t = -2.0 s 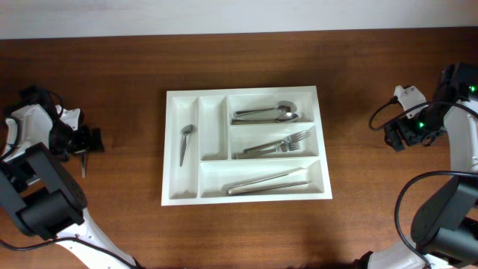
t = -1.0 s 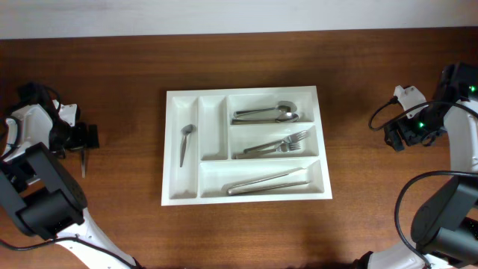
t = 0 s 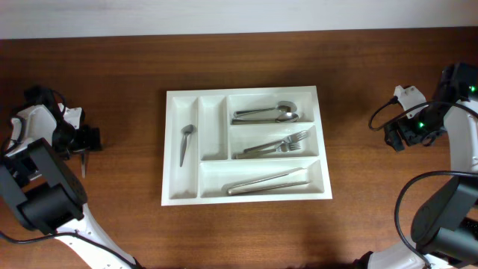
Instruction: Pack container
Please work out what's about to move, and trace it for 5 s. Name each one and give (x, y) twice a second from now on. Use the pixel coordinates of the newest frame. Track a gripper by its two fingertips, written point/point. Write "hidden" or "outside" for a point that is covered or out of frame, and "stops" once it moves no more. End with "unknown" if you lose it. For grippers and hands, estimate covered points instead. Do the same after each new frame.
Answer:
small metal spoon: (83, 155) (83, 155) (84, 155) hidden hidden (161, 117) (173, 122) (186, 127) (191, 129) stops
robot's left gripper: (70, 154)/(100, 148) (80, 152)/(90, 150) (83, 152)/(87, 151) (77, 140)/(77, 140) (109, 106)/(109, 106) (176, 117)/(176, 117) (184, 116)/(185, 116) (182, 126)/(183, 126) (140, 104)/(177, 104) (61, 128)/(100, 116) (37, 173)/(72, 152)

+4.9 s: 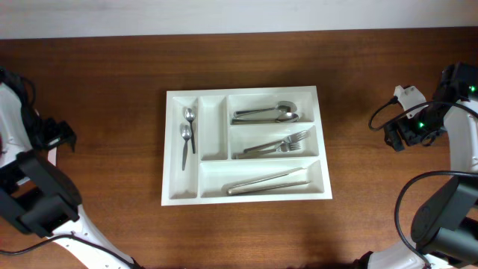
pale pink plastic knife: (53, 167) (53, 167) (53, 167) (53, 167) (53, 167) (53, 167) (53, 167) (47, 157) (41, 144) (48, 122) (126, 84)
robot's left gripper: (38, 171)/(74, 150) (46, 165)/(81, 152) (38, 175)/(73, 164) (35, 164)/(70, 159) (43, 169)/(77, 164) (48, 174)/(81, 169) (40, 178)/(73, 170) (52, 175)/(61, 173) (53, 173)/(57, 172) (44, 124)/(48, 122) (137, 89)/(141, 88)

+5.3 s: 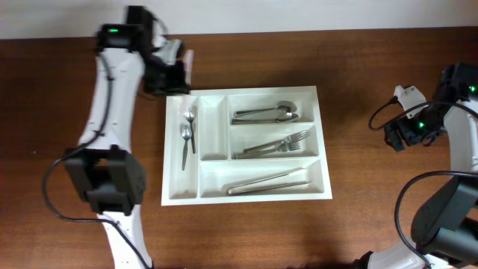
pale pink plastic knife: (186, 82) (211, 99) (210, 111) (212, 121) (217, 128) (219, 133) stops
robot's left gripper: (192, 93)/(195, 93) (210, 110)/(214, 109) (210, 120)/(213, 120) (207, 134)/(210, 134) (215, 134)/(220, 133) (212, 132)/(223, 131) (173, 69)/(211, 73) (118, 57)/(166, 61) (85, 149)/(142, 151) (121, 210)/(161, 200) (151, 204)/(182, 192)

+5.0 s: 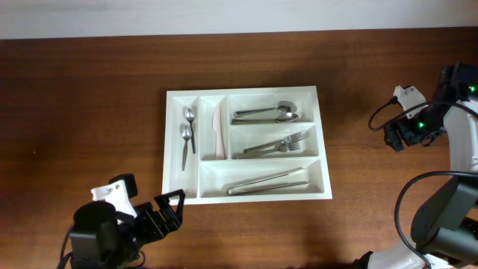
robot's left gripper: (151, 204)/(182, 192) (142, 178)/(182, 190) (155, 164)/(192, 179) (151, 170)/(189, 185) (135, 169)/(175, 178) stops
robot's right gripper: (387, 141)/(419, 128) (387, 141)/(419, 128) (387, 141)/(419, 128) (387, 141)/(419, 128) (387, 141)/(419, 128) (387, 141)/(419, 128) (387, 141)/(419, 128) (387, 141)/(419, 128) (387, 141)/(419, 127) (407, 113)/(455, 99) (359, 148)/(417, 132)

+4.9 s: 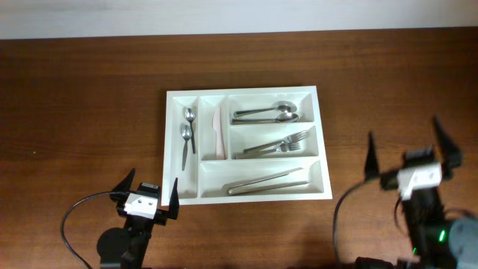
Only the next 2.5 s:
robot's right gripper: (370, 133)/(428, 119) (347, 174)/(405, 157) (344, 159)/(397, 149) (349, 154)/(393, 152) (339, 164)/(379, 163) (339, 164)/(379, 163)

